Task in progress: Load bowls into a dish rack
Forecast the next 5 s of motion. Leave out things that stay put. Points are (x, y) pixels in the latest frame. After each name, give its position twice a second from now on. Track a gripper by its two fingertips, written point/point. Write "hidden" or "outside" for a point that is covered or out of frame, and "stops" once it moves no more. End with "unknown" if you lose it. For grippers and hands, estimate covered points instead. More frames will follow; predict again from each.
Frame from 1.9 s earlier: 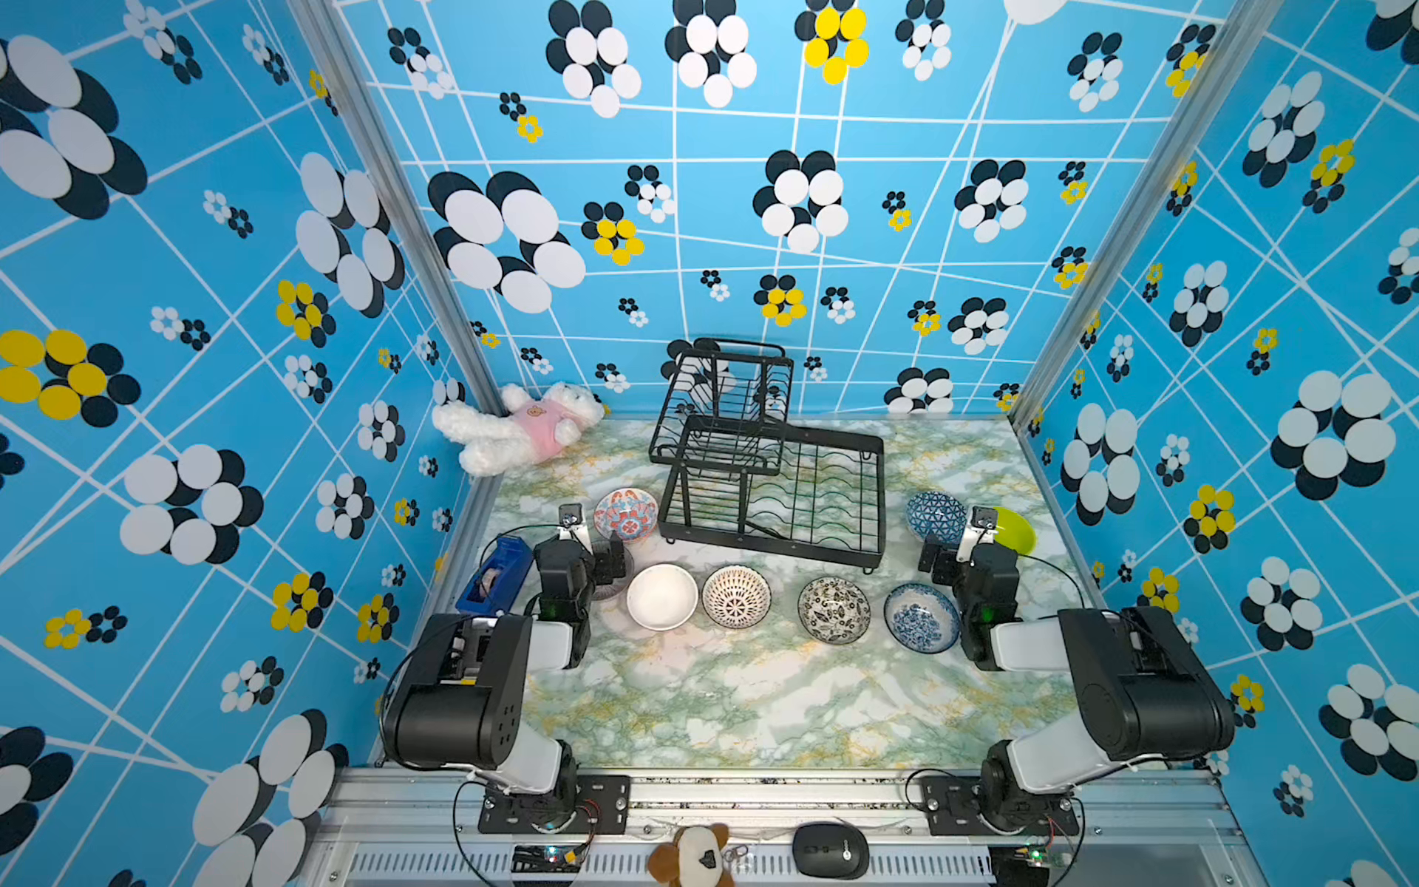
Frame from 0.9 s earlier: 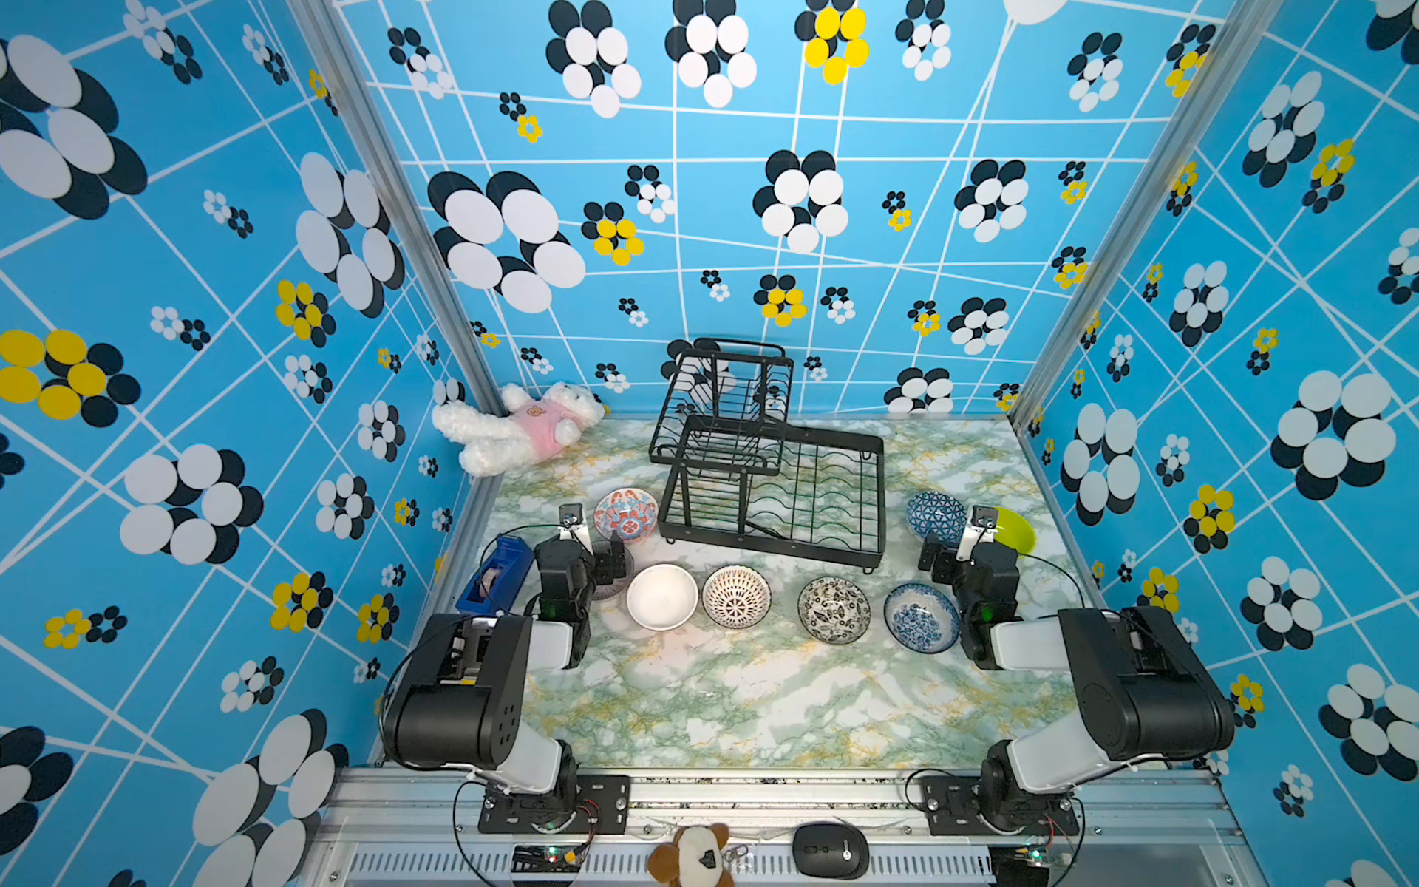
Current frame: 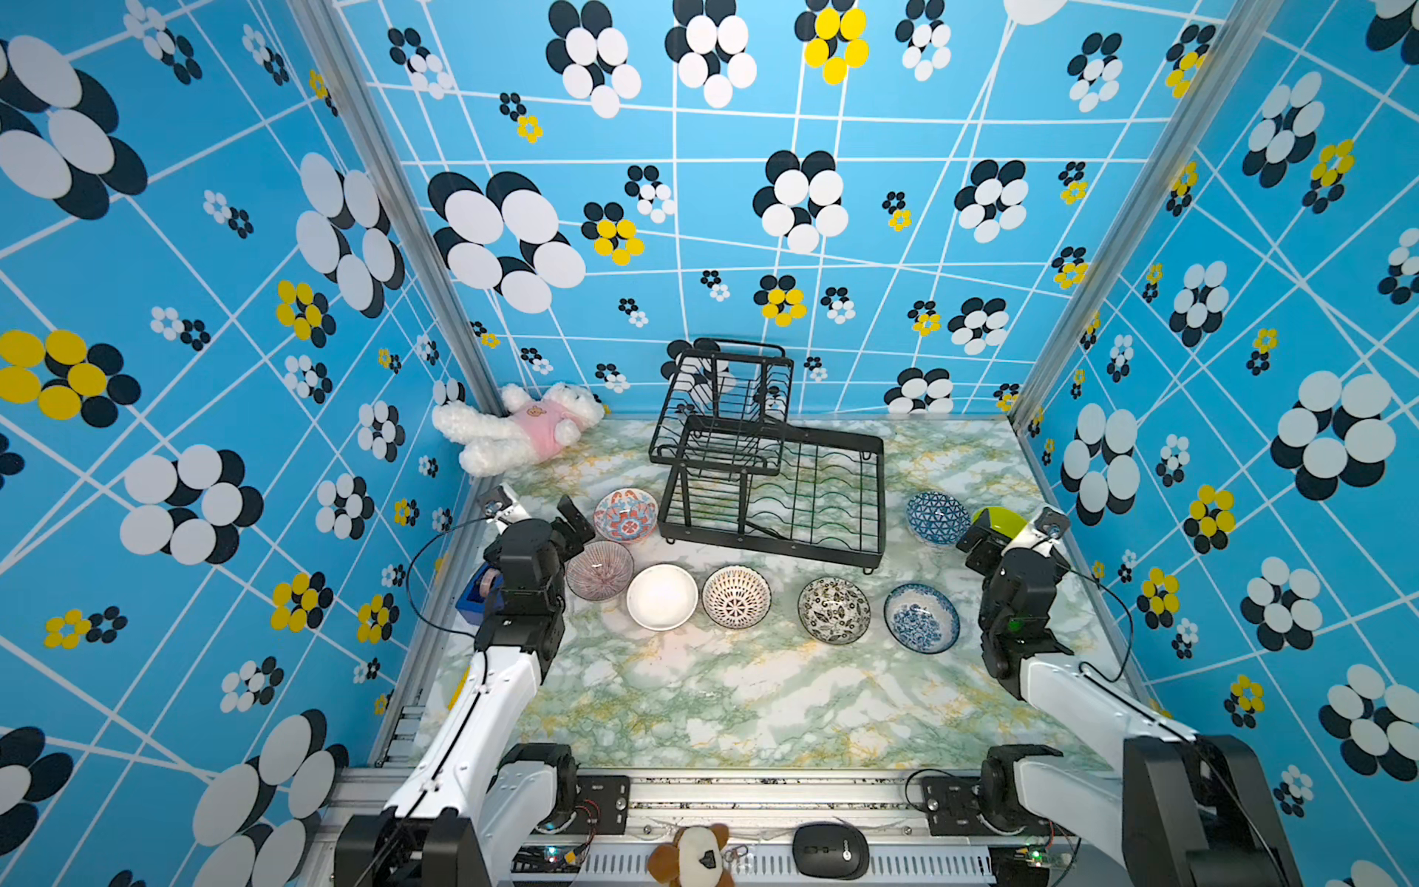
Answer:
blue and white floral bowl: (920, 616) (920, 616) (920, 616) (920, 616) (920, 616) (920, 616) (920, 616) (920, 616) (920, 616) (923, 593) (917, 546)
robot's left gripper: (515, 528)/(568, 498) (597, 552)/(645, 531) (661, 569)/(714, 569) (705, 552)/(760, 566) (711, 552)/(766, 571) (711, 543)/(768, 568) (736, 536)/(791, 569) (779, 554)/(835, 583) (803, 566)/(857, 593) (815, 566)/(869, 591) (839, 527)/(899, 549)
robot's right gripper: (984, 513)/(1042, 541) (947, 502)/(994, 522) (877, 517)/(911, 524) (881, 525)/(886, 525) (891, 511)/(892, 511) (886, 501)/(915, 504) (896, 487)/(949, 503) (924, 571)/(963, 589) (937, 621)/(956, 632) (943, 617)/(945, 618) (952, 551)/(955, 552)

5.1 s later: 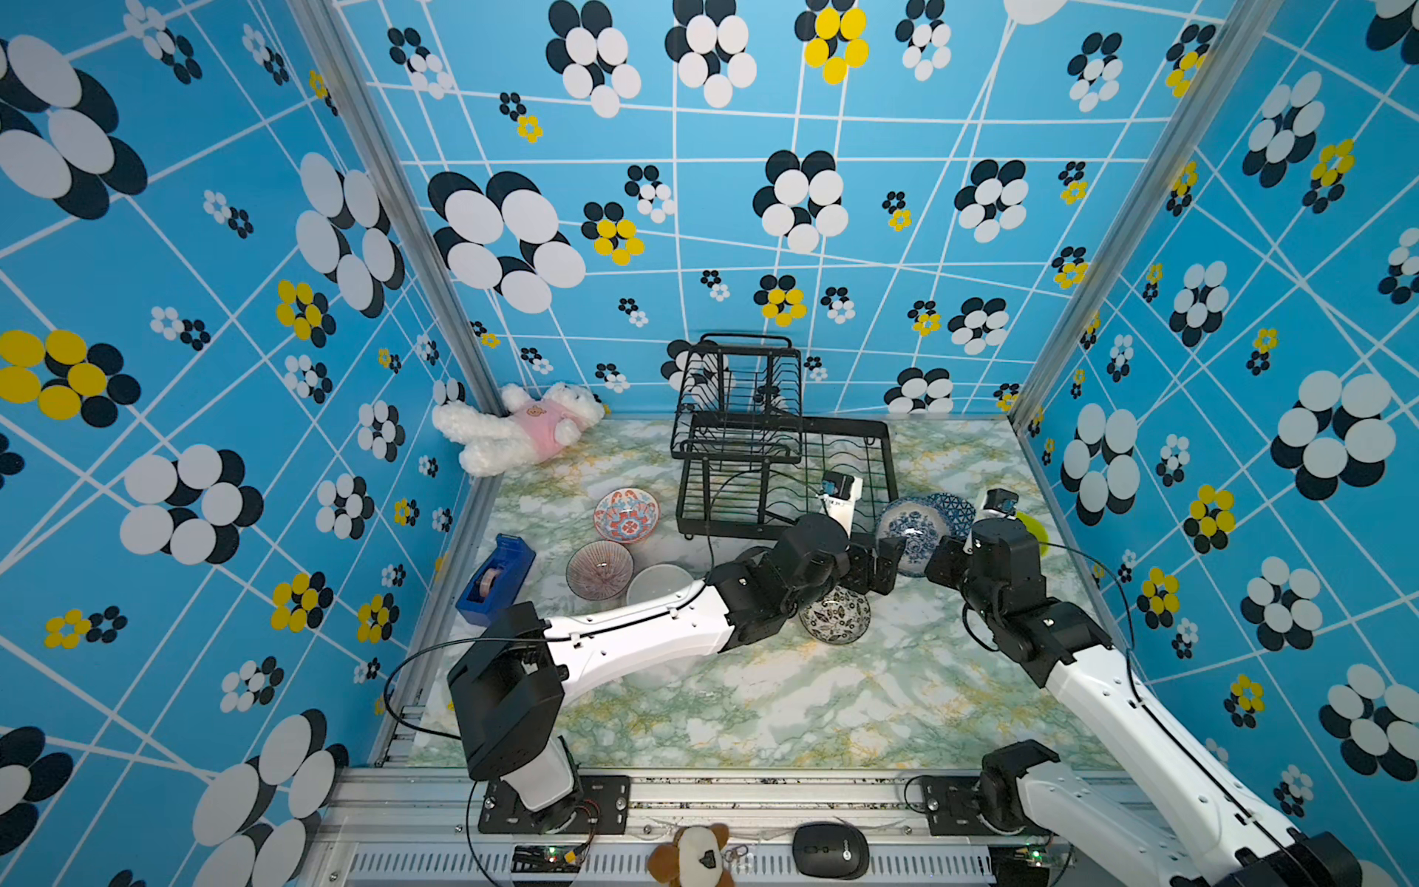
blue and white floral bowl: (914, 534) (908, 520) (907, 518) (905, 517) (905, 501) (929, 503) (933, 500) (943, 493) (955, 476) (950, 458) (915, 446)
robot's left gripper: (844, 525)/(904, 543) (847, 531)/(891, 534) (874, 520)/(884, 519) (877, 524)/(880, 524) (873, 499)/(877, 499) (891, 495)/(895, 496) (896, 491)/(900, 492) (902, 492)/(906, 493) (892, 488)/(938, 504) (864, 484)/(928, 517) (680, 410)/(746, 422)
robot's right gripper: (944, 541)/(947, 542) (939, 518)/(942, 518) (938, 520)/(940, 521) (930, 522)/(943, 526) (934, 481)/(970, 513) (965, 452)/(977, 505) (956, 459)/(945, 508) (942, 467)/(940, 471) (970, 455)/(968, 460) (968, 433)/(966, 437) (935, 431)/(934, 435)

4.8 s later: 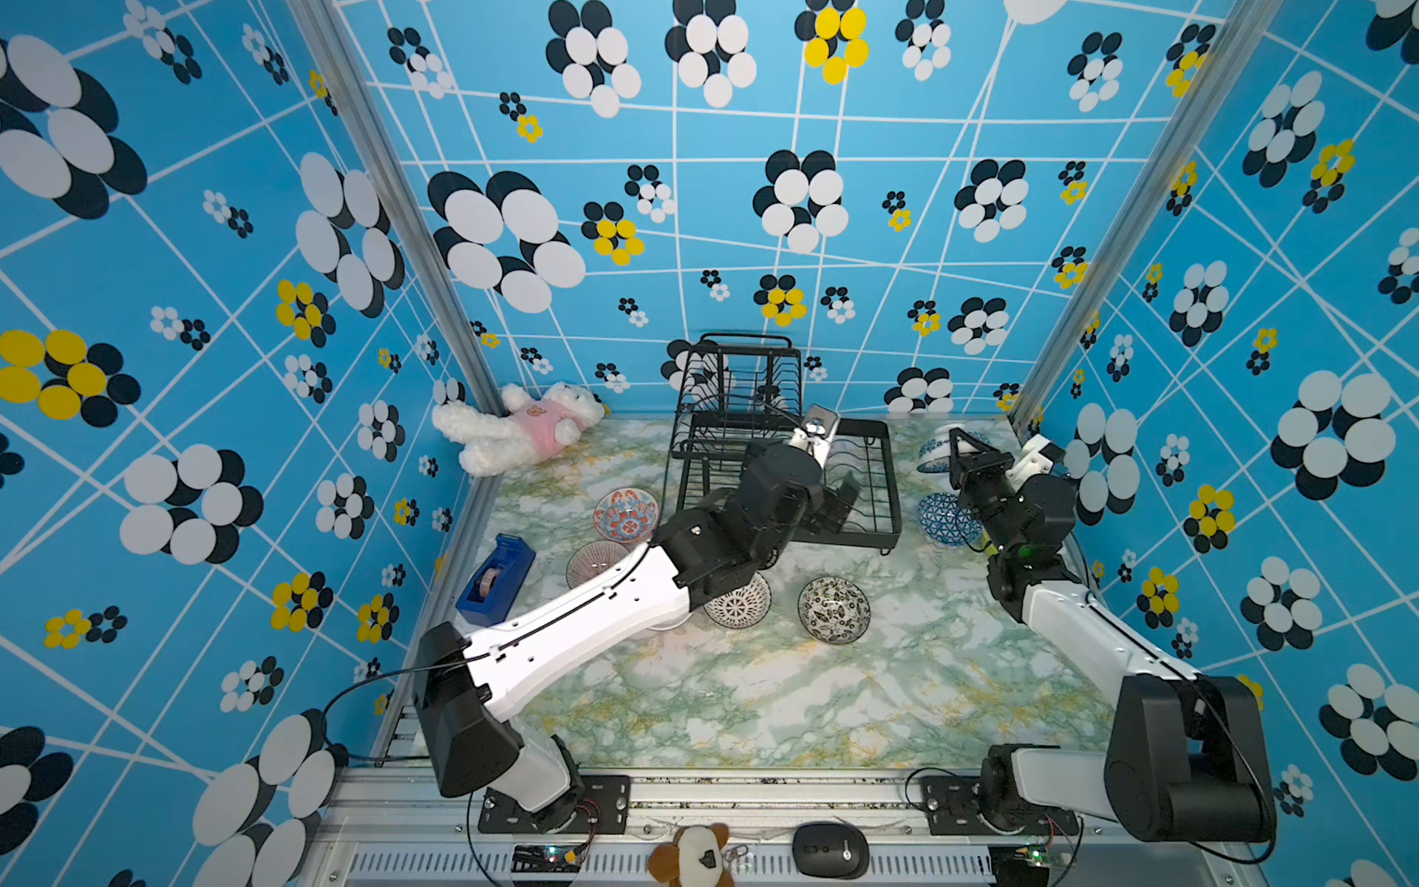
blue and white floral bowl: (944, 450) (871, 439) (815, 430) (793, 428) (784, 427) stops
robot's left gripper: (789, 446)/(853, 477) (598, 428)/(648, 407) (635, 477)/(657, 440) (647, 474)/(662, 435) stops
robot's right gripper: (954, 430)/(953, 434) (878, 414)/(878, 417) (815, 413)/(815, 416) (785, 408)/(785, 411) (784, 405)/(784, 407) (779, 412)/(779, 415) (784, 415)/(784, 417) (784, 416)/(784, 424) (783, 416)/(783, 430) (784, 408)/(784, 430) (792, 402)/(790, 432)

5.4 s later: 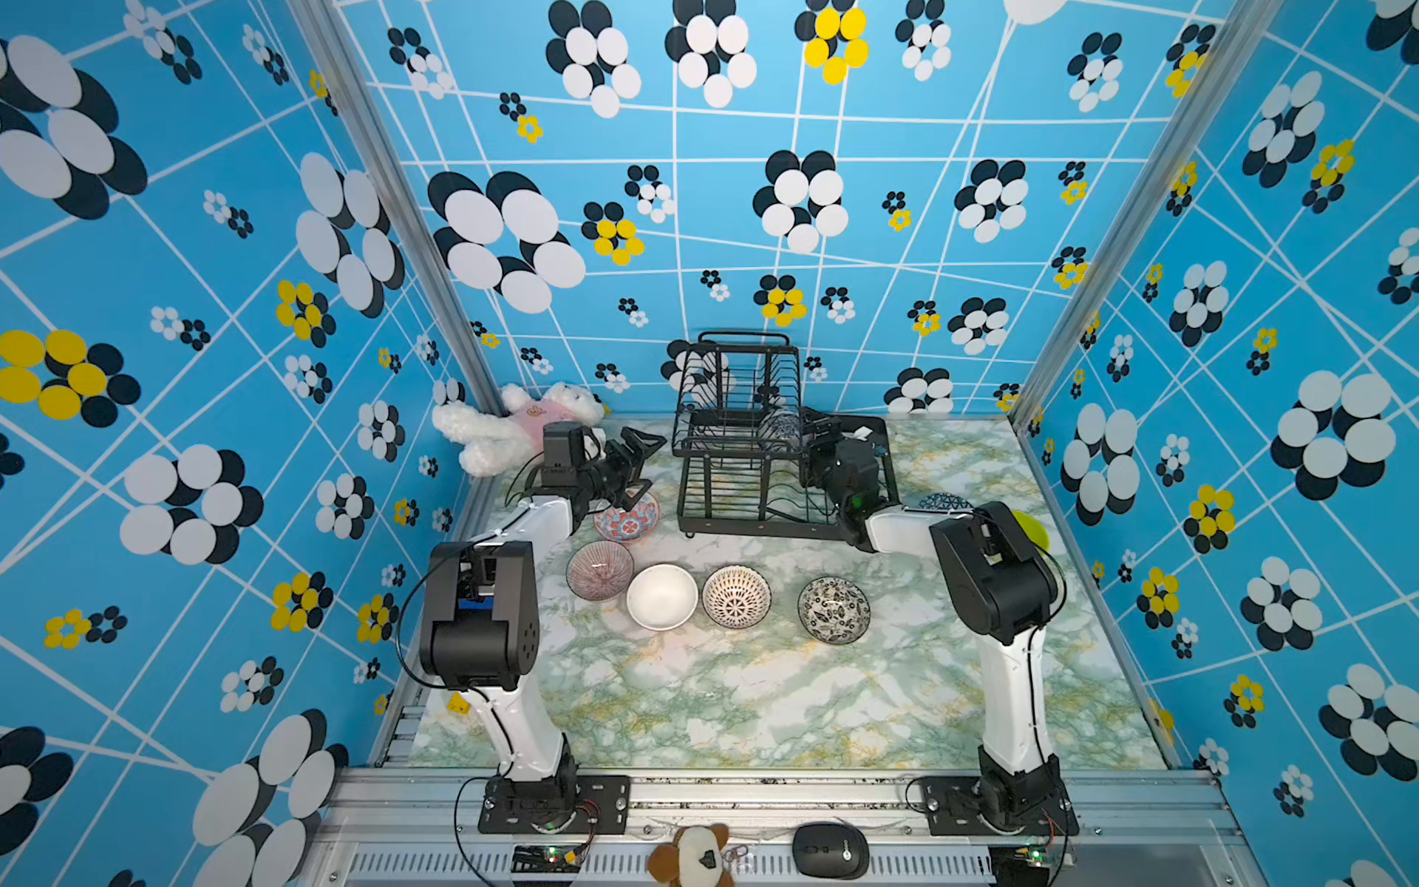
black leaf-patterned bowl with pink outside: (834, 610) (834, 610) (834, 610) (834, 609) (834, 605) (835, 603) (850, 586) (867, 556) (874, 548) (883, 540) (893, 535)
robot's left gripper: (651, 481)/(664, 440) (624, 476)/(639, 435) (660, 488)/(695, 463) (742, 575)/(789, 576) (766, 585)/(815, 590) (769, 583)/(818, 587) (791, 580)/(842, 583) (831, 559)/(855, 559) (844, 550)/(851, 550) (859, 535)/(864, 535) (857, 533)/(862, 534)
robot's right gripper: (803, 408)/(800, 446) (846, 410)/(853, 449) (867, 496)/(909, 525) (854, 571)/(887, 579) (858, 603)/(878, 607) (854, 612)/(860, 613) (879, 583)/(883, 583) (897, 554)/(901, 554) (899, 550)/(907, 552) (916, 530)/(938, 553) (946, 485)/(947, 537)

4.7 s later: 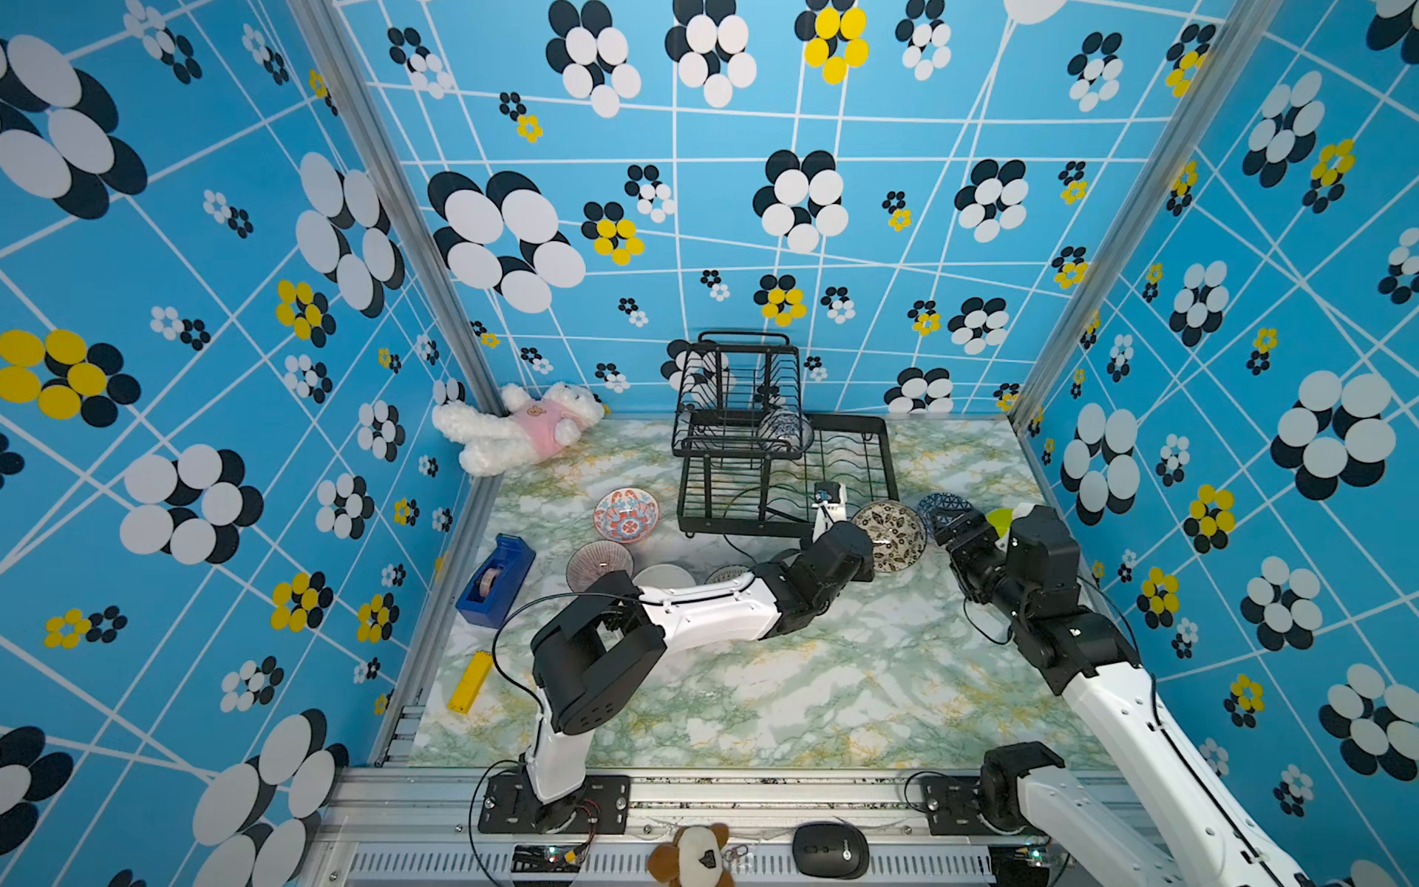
black leaf-patterned bowl with pink outside: (887, 537) (896, 533) (907, 526) (909, 522) (909, 515) (910, 506) (920, 476) (910, 467) (881, 468) (849, 470) (812, 461)
robot's left gripper: (855, 532)/(860, 532) (864, 528)/(869, 528) (872, 513)/(877, 514) (877, 511)/(882, 512) (883, 508)/(888, 509) (870, 506)/(879, 508) (852, 510)/(909, 525) (796, 454)/(861, 477) (627, 419)/(686, 413) (638, 481)/(667, 447) (658, 490)/(677, 452)
robot's right gripper: (930, 514)/(949, 549) (953, 482)/(942, 535) (967, 472)/(941, 523) (956, 464)/(931, 508) (939, 480)/(930, 494) (918, 477)/(916, 480) (942, 449)/(940, 451) (923, 446)/(921, 448) (908, 429)/(907, 432) (853, 448)/(853, 451) (815, 437)/(815, 440)

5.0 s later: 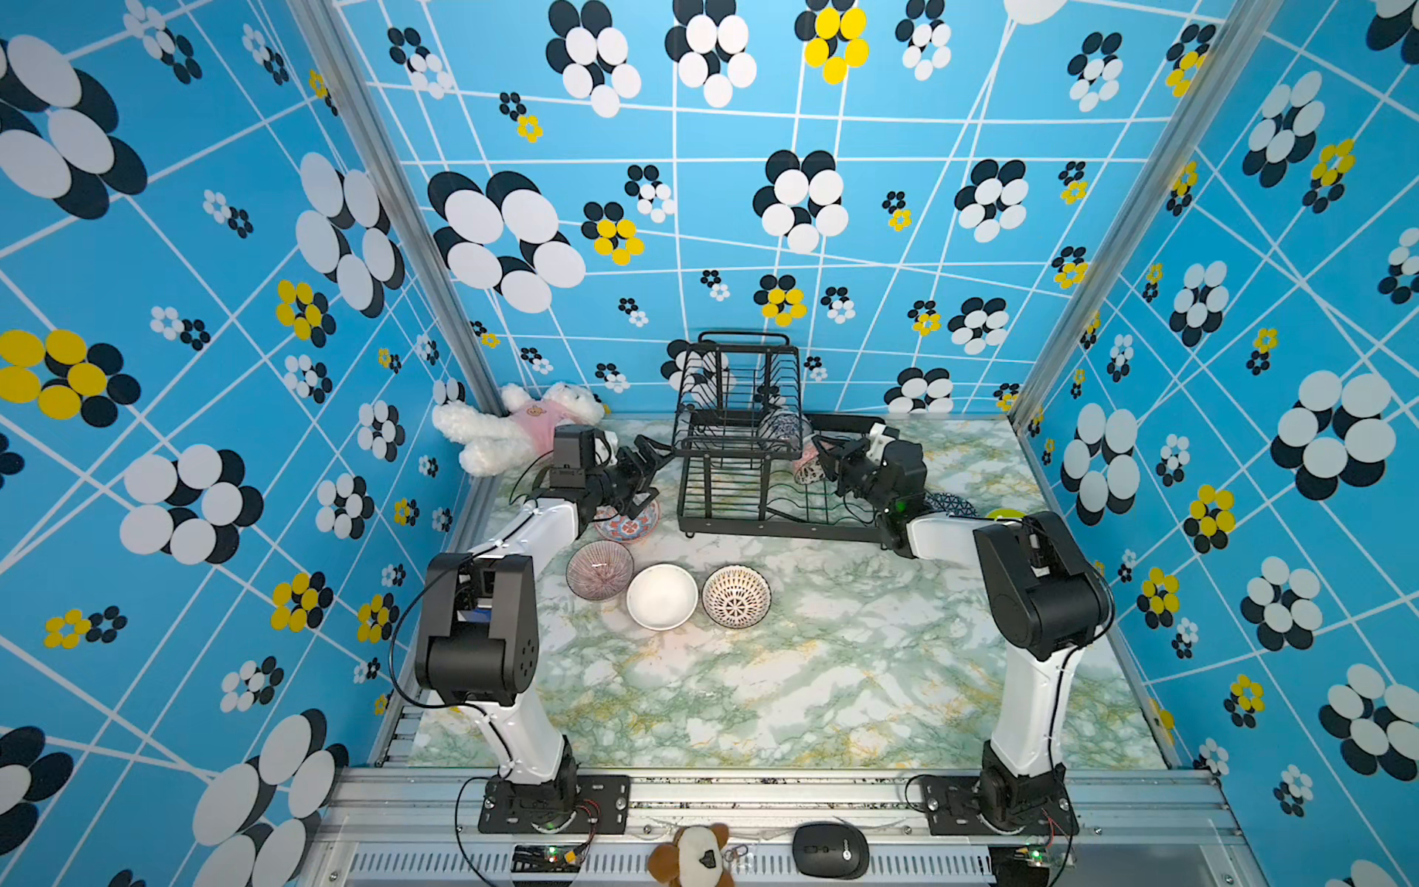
black leaf-patterned bowl with pink outside: (812, 461) (792, 450) (787, 441) stops
robot's right gripper: (815, 437)/(815, 440) (796, 426)/(795, 429) (786, 422)/(786, 424) (784, 416)/(784, 419) (783, 418)/(783, 420) (790, 421)/(789, 423) (783, 425)/(783, 427) (783, 425)/(782, 431) (783, 423)/(779, 441) (784, 426)/(780, 453) (789, 427)/(783, 460)

